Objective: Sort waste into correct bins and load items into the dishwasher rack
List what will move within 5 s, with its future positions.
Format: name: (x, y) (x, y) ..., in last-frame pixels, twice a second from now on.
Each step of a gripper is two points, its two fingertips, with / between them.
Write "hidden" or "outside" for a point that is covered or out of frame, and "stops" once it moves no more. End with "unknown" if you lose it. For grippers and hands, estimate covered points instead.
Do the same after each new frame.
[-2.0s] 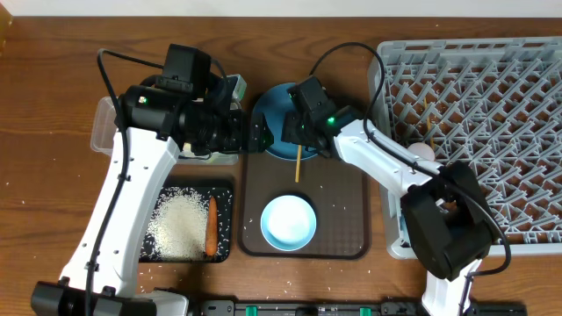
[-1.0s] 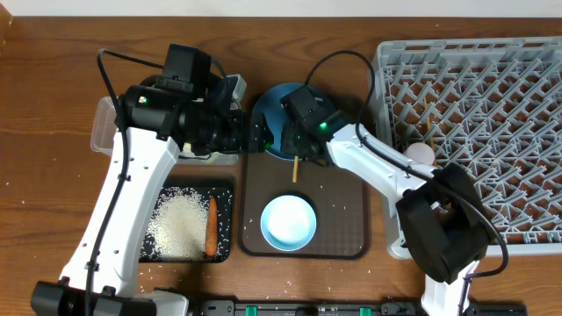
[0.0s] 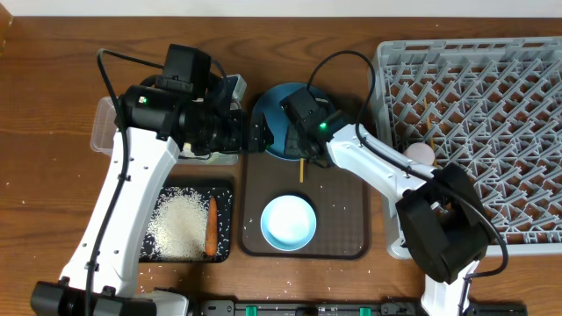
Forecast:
wooden chopstick: (303, 135) (349, 114) (407, 101) (445, 106) (465, 111) (454, 124) (445, 137) (445, 137) hidden hidden hidden
robot's left gripper: (231, 143)/(272, 140) (231, 143)/(272, 140) (231, 143)/(272, 140) (231, 143)/(272, 140) (231, 143)/(272, 140) (231, 143)/(272, 140) (231, 143)/(272, 140) (231, 143)/(272, 140) (231, 143)/(272, 140) (231, 143)/(272, 140) (213, 140)/(255, 136)
robot's right gripper: (301, 144)/(302, 144) (324, 115)/(324, 115) (417, 115)/(417, 115) (467, 115)/(467, 115) (464, 114)/(464, 114) (456, 124)/(458, 124) (447, 125)/(466, 124) (434, 118)/(448, 118) (384, 121)/(396, 118) (321, 148)/(332, 141) (295, 174)/(307, 168)

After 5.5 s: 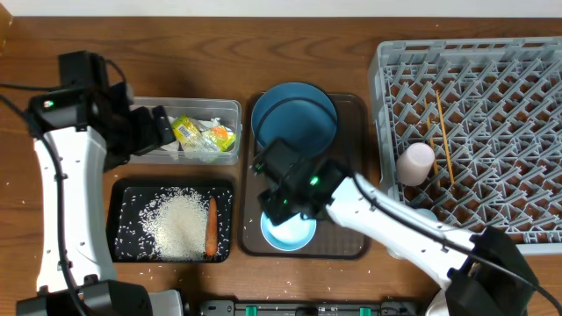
light blue bowl: (288, 223) (288, 223) (288, 223) (288, 223) (288, 223) (290, 222) (292, 222) (299, 210) (339, 163) (393, 112) (453, 69)
robot's right gripper: (265, 209)/(278, 202) (252, 237)/(265, 228) (258, 240)/(272, 230) (263, 244)/(277, 235) (265, 243)/(277, 236) (271, 240)/(278, 236) (274, 236)/(274, 236) (267, 230)/(267, 230) (301, 177)/(301, 177) (399, 105)/(399, 105) (451, 72)/(451, 72)

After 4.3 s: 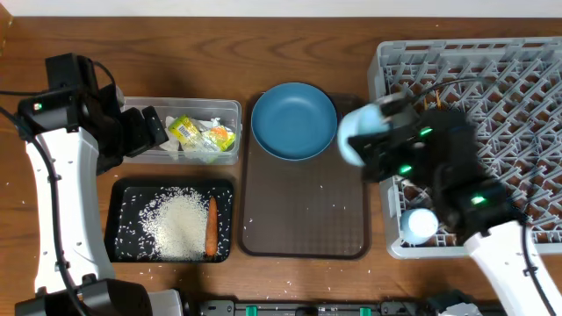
light blue bowl: (363, 134) (437, 78) (455, 75) (458, 84) (461, 98) (465, 114) (465, 119) stops
robot's right gripper: (354, 135)/(354, 135) (449, 78)/(449, 78) (451, 76)/(451, 76) (463, 86)/(463, 86) (487, 90)/(486, 91) (515, 98)/(514, 101) (501, 86)/(501, 87) (409, 70)/(409, 70) (335, 77)/(334, 79) (281, 112)/(283, 112) (277, 146)/(282, 144)

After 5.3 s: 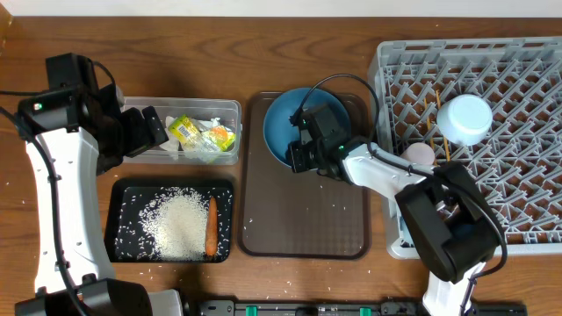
dark blue plate: (306, 128) (307, 152) (307, 170) (308, 171) (310, 170) (307, 171) (309, 171) (309, 181) (307, 181) (326, 175) (427, 140)
robot's right gripper: (288, 156)/(293, 155) (305, 184)/(313, 183) (310, 199)/(322, 197) (273, 188)/(289, 181) (264, 209)/(284, 197) (327, 177)/(339, 176) (351, 184)/(359, 185) (354, 184)/(354, 184) (351, 187)/(352, 187) (350, 183)/(350, 183) (374, 140)/(374, 140)

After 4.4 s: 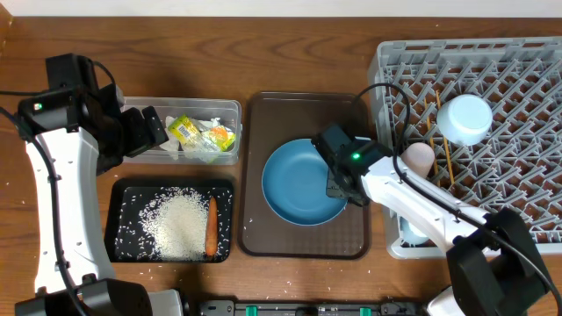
dark blue plate: (306, 182) (407, 147) (508, 112) hidden hidden (560, 204) (555, 198) (547, 189) (538, 180) (534, 177) (530, 175)
robot's right gripper: (350, 186)/(350, 186) (358, 147)/(358, 147) (533, 127)/(533, 127) outside outside outside outside outside outside (516, 106)/(532, 105) (441, 104)/(491, 101)

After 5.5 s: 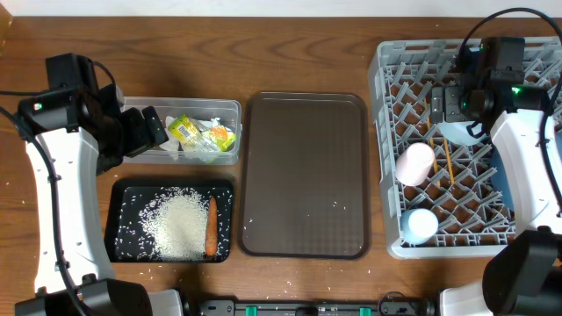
robot's left gripper: (122, 157)/(164, 136) (122, 157)/(164, 136) (122, 157)/(164, 136) (122, 157)/(164, 136) (122, 157)/(164, 136) (107, 158)/(154, 136) (88, 202)/(148, 185) (94, 236)/(157, 224) (113, 252)/(172, 241) (129, 234)/(182, 225) (143, 202)/(194, 202)

